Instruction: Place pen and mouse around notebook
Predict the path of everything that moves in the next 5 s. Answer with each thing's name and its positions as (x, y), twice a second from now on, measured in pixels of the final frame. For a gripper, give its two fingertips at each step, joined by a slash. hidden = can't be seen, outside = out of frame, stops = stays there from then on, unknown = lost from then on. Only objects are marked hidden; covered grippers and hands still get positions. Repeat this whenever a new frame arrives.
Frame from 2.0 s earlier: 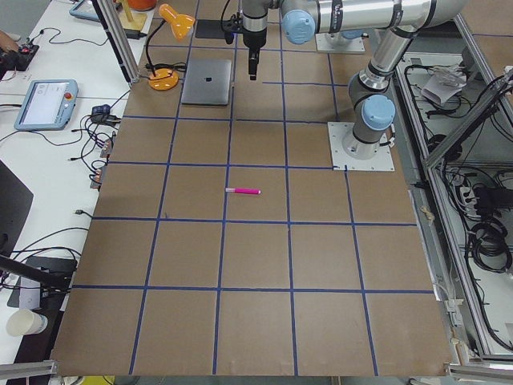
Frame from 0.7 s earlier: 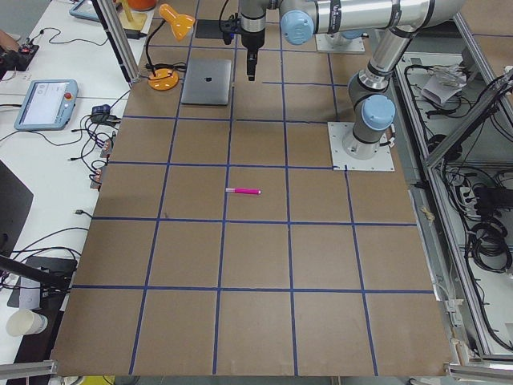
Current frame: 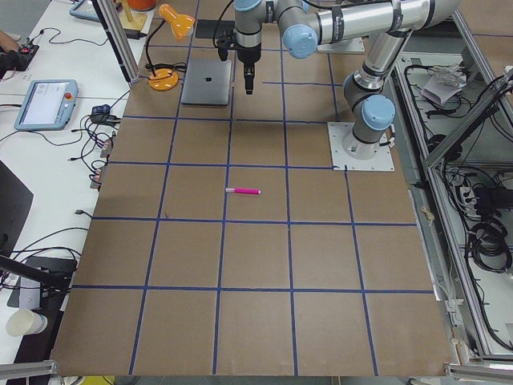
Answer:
pink pen: (243, 191) (243, 191) (243, 191) (243, 191) (243, 191) (243, 191) (243, 191) (244, 192) (245, 192) (234, 173) (222, 152)
white computer mouse: hidden hidden hidden (250, 11) (250, 11) (250, 11) (245, 13) (233, 17) (221, 21) (217, 24) (213, 27)
robot's left gripper: (250, 94)/(250, 76) (246, 117)/(246, 98) (238, 156)/(239, 136) (236, 187)/(239, 167) (237, 194)/(241, 175) (240, 199)/(244, 180) (241, 199)/(245, 182) (242, 196)/(244, 189) (244, 194)/(245, 191) (234, 185)/(234, 181) (222, 155)/(221, 152)
robot's right gripper: outside (244, 4)/outside (249, 9)/outside (250, 10)/(250, 1) (251, 14)/(250, 5) (251, 16)/(251, 9) (251, 11)/(251, 5) (235, 5)/outside (222, 28)/(223, 22) (220, 32)/(221, 25) (214, 26)/(215, 16)

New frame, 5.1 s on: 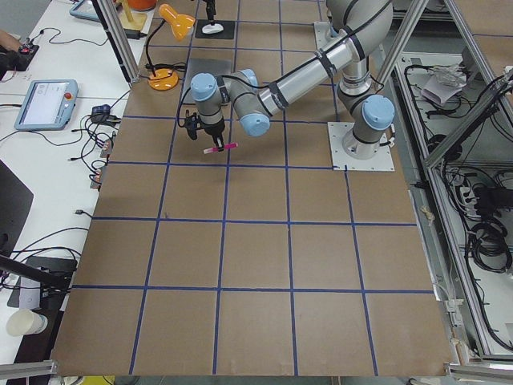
pink pen: (220, 148) (223, 129) (226, 109) (232, 97) (238, 88) (243, 79) (244, 80) stops
robot's left gripper: (222, 150)/(221, 147) (224, 125)/(222, 123) (232, 101)/(229, 100) (240, 86)/(237, 85) (246, 81)/(243, 80) (247, 81)/(244, 81) (248, 82)/(245, 81) (249, 81)/(245, 81) (249, 81)/(246, 80) (253, 79)/(240, 77) (239, 82)/(224, 73)
robot's right gripper: (214, 25)/(215, 15) (217, 10)/(218, 0) outside outside outside outside outside outside outside outside outside

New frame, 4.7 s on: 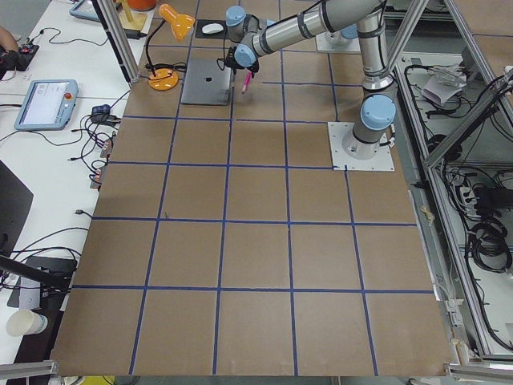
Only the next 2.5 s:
robot's left gripper: (251, 78)/(235, 74) (233, 84)/(220, 73) (223, 88)/(218, 73) (228, 79)/(226, 63) (237, 75)/(237, 59) (244, 78)/(246, 61)

